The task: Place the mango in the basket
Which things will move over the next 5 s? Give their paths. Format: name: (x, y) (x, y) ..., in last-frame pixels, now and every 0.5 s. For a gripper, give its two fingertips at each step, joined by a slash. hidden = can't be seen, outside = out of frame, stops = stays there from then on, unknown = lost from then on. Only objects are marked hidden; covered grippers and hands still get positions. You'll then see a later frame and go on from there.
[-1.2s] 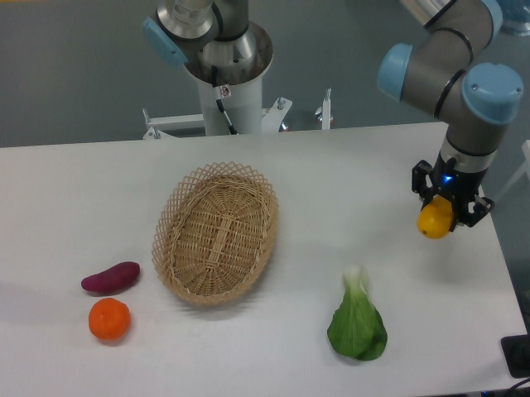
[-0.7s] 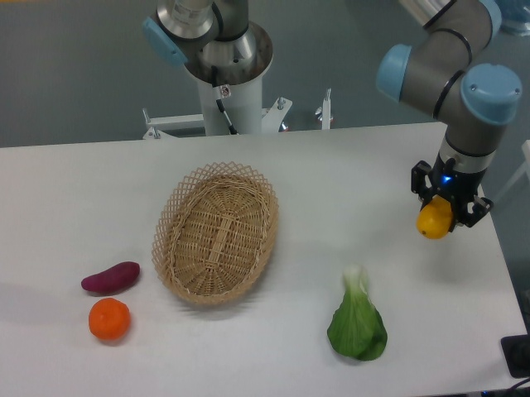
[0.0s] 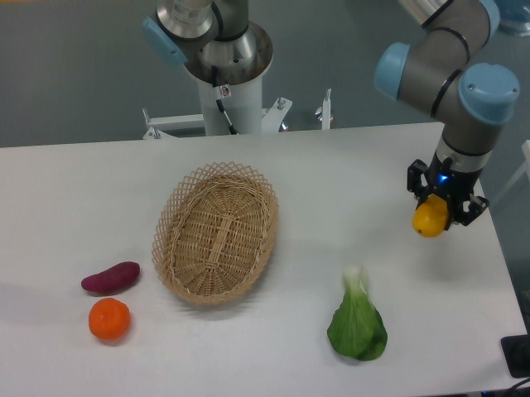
yellow mango: (433, 213) (414, 218) (379, 229) (342, 240) (292, 241) (246, 238) (227, 237) (224, 239) (229, 243) stops
gripper: (444, 223)/(426, 211) (422, 228)/(404, 217) (398, 242)/(380, 231) (356, 255)/(339, 244) (294, 250)/(279, 238) (244, 250)/(230, 237) (227, 246)/(213, 231) (228, 256)/(203, 229) (246, 261)/(212, 236) (285, 260)/(245, 239) (339, 248)/(295, 229)

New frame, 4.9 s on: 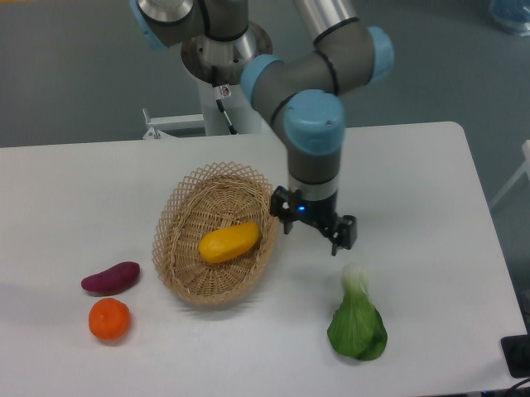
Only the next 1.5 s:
gripper: (335, 249)/(291, 230) (379, 237)/(336, 213) (414, 224)/(373, 199) (443, 218)/(403, 191)

